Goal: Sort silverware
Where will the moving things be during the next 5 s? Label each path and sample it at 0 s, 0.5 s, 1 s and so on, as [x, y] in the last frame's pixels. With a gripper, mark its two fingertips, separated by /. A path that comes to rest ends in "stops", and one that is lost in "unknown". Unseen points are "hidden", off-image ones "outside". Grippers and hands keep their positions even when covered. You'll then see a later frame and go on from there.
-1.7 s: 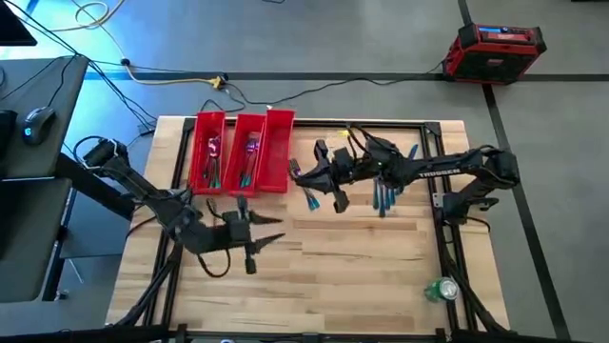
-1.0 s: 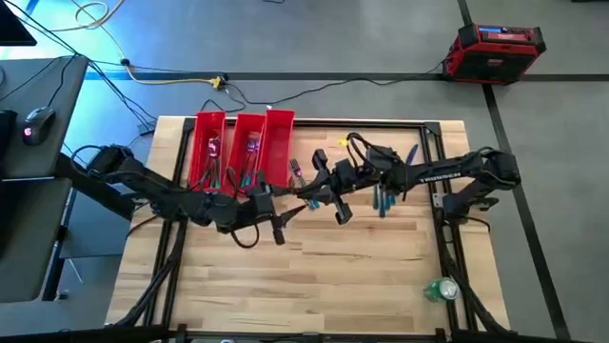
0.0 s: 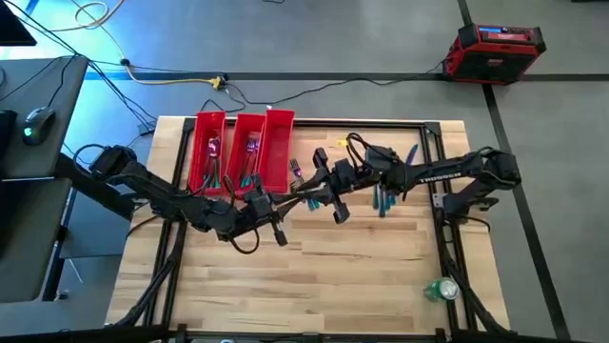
iridescent fork: [299, 196] [270, 169] [251, 154] [249, 157] [249, 159] stops
left gripper: [300, 195]/[302, 198] [271, 166]/[273, 169] [252, 150]/[255, 153] [249, 154]/[252, 156] [249, 157]/[252, 158] [248, 159]/[251, 160] [246, 158]/[253, 159] [243, 158]/[252, 162] [240, 166]/[244, 173] [240, 171]/[244, 180] [243, 172]/[246, 182]
right gripper: [294, 191]/[296, 195] [311, 174]/[311, 189] [318, 167]/[318, 189] [312, 176]/[313, 197] [312, 177]/[313, 198] [312, 177]/[314, 199] [313, 178]/[314, 199] [311, 178]/[314, 197] [307, 175]/[312, 193] [301, 177]/[309, 190] [309, 180]/[312, 185]

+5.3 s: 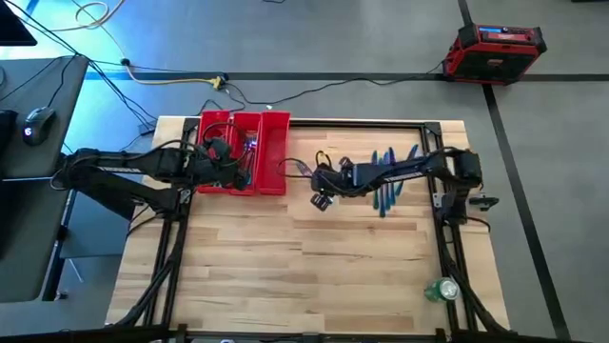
iridescent fork: [313, 181] [303, 159] [303, 181] [304, 199] [306, 199] [311, 190] [309, 190] [299, 176] [251, 152] [247, 157] [245, 160]
left gripper: [244, 172]/[246, 182] [255, 175]/[255, 192] [278, 178]/[275, 197] [299, 182]/[292, 200] [306, 186]/[300, 201] [308, 188]/[306, 202] [308, 189]/[307, 197] [300, 177]/[300, 180] [252, 150]/[254, 152] [248, 155]/[251, 157] [245, 158]/[252, 159]
right gripper: [311, 179]/[314, 183] [305, 161]/[306, 165] [303, 181]/[304, 184] [301, 198]/[302, 200] [302, 198]/[302, 201] [301, 194]/[301, 197] [301, 191]/[302, 195] [307, 175]/[305, 184] [314, 170]/[312, 185] [315, 173]/[312, 189] [315, 174]/[312, 191]

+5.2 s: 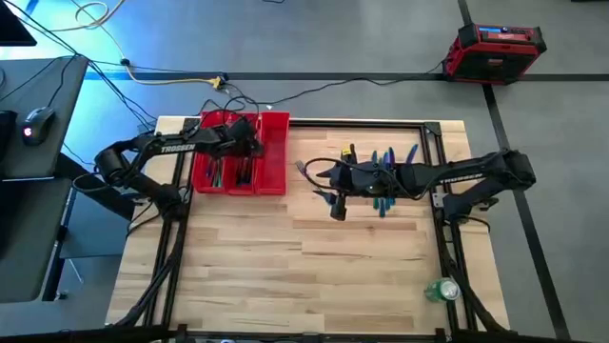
iridescent fork: [314, 182] [314, 182] [313, 176] [311, 169] [309, 165] [303, 168] [298, 171] [292, 168] [266, 155] [249, 151] [246, 157]
left gripper: [244, 158]/[253, 159] [244, 146]/[255, 148] [242, 156]/[253, 158] [240, 166]/[252, 169] [243, 172]/[254, 177] [266, 166]/[276, 174] [290, 160]/[297, 171] [291, 162]/[294, 167] [267, 153]/[269, 155] [248, 147]/[251, 149] [245, 148]/[250, 149]
right gripper: [315, 174]/[312, 191] [317, 174]/[314, 187] [314, 170]/[313, 180] [312, 166]/[313, 172] [309, 164]/[311, 168] [306, 168]/[306, 171] [302, 171]/[302, 175] [303, 171]/[300, 177] [312, 166]/[304, 179] [317, 163]/[308, 180] [317, 163]/[308, 180]

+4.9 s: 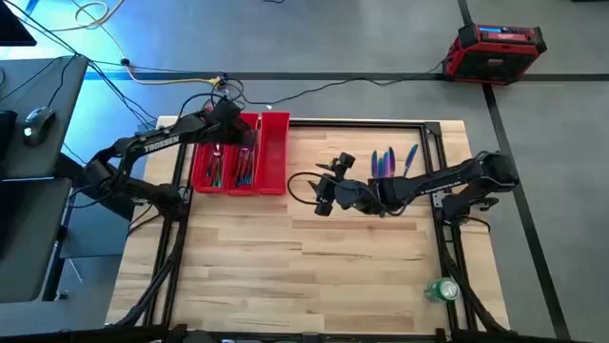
iridescent knife: [375, 179] [375, 179] [375, 179] [375, 179] [354, 188] [303, 209] [301, 217] stops
iridescent knife: [382, 187] [382, 187] [382, 187] [382, 187] [367, 198] [330, 227] [328, 232] [322, 237] [312, 260] [310, 269] [310, 270]
left gripper: [245, 148]/[249, 149] [242, 150]/[251, 151] [240, 137]/[250, 140] [249, 163]/[256, 168] [257, 180]/[261, 186] [262, 184]/[265, 189] [276, 229]/[279, 237] [284, 236]/[289, 248] [284, 256]/[288, 264] [290, 252]/[293, 256] [293, 250]/[296, 254]
right gripper: [317, 163]/[308, 180] [317, 163]/[308, 180] [332, 168]/[324, 185] [357, 173]/[361, 183] [363, 184]/[372, 191] [339, 205]/[344, 213] [334, 228]/[338, 236] [333, 241]/[338, 247] [329, 235]/[334, 244] [364, 187]/[373, 197] [383, 179]/[390, 183]

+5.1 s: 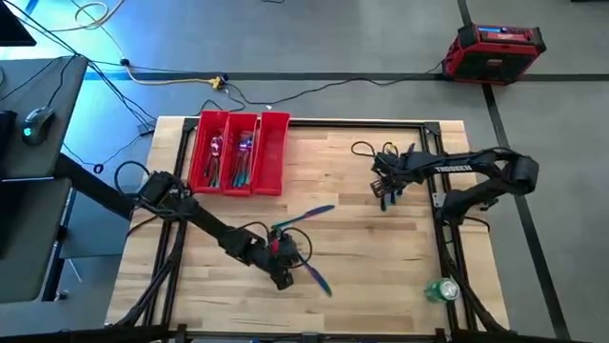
iridescent knife: [304, 216] [304, 216] [304, 216] [304, 216] [304, 216] [295, 207] stops
iridescent knife: [386, 181] [367, 195] [350, 207] [351, 207] [340, 213] [316, 207] stops
iridescent knife: [391, 176] [374, 199] [361, 217] [362, 219] [352, 209] [350, 207] [341, 213] [332, 220] [326, 224] stops
iridescent knife: [406, 170] [406, 170] [406, 170] [406, 170] [406, 170] [406, 170] [406, 170] [406, 170] [398, 176] [380, 194] [373, 209]
right gripper: [385, 180]/[392, 182] [368, 193]/[375, 197] [353, 204]/[361, 210] [357, 203]/[364, 209] [337, 209]/[345, 215] [334, 195]/[344, 205] [359, 188]/[368, 195] [384, 181]/[392, 185] [392, 179]/[398, 182] [375, 192]/[379, 195] [366, 204]/[369, 208]

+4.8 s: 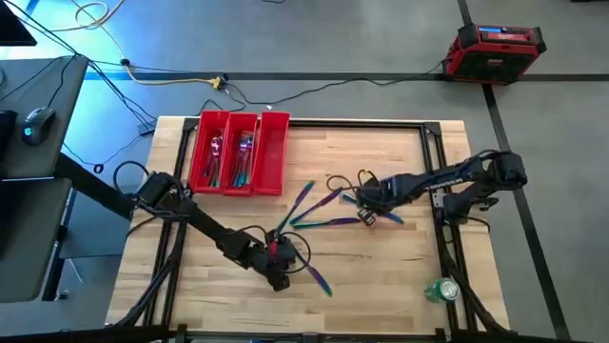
iridescent knife: [295, 207] [295, 207] [295, 207] [294, 207] [292, 206] [287, 202] stops
iridescent knife: [317, 206] [317, 206] [317, 206] [315, 204] [308, 199] [299, 195] stops
iridescent knife: [373, 209] [372, 209] [371, 209] [356, 217] [337, 222] [323, 224] [317, 225] stops
left gripper: [292, 249]/[294, 252] [292, 249]/[294, 252] [292, 249]/[294, 252] [292, 249]/[294, 252] [293, 248]/[295, 252] [296, 246]/[298, 250] [298, 245]/[296, 252] [307, 251]/[297, 260] [315, 258]/[302, 265] [319, 261]/[305, 267] [319, 262]/[306, 268]
right gripper: [367, 205]/[370, 209] [364, 203]/[367, 207] [362, 203]/[365, 207] [351, 213]/[354, 217] [333, 219]/[336, 222] [318, 220]/[322, 225] [317, 227]/[321, 238] [321, 247]/[326, 260] [323, 258]/[327, 269] stops

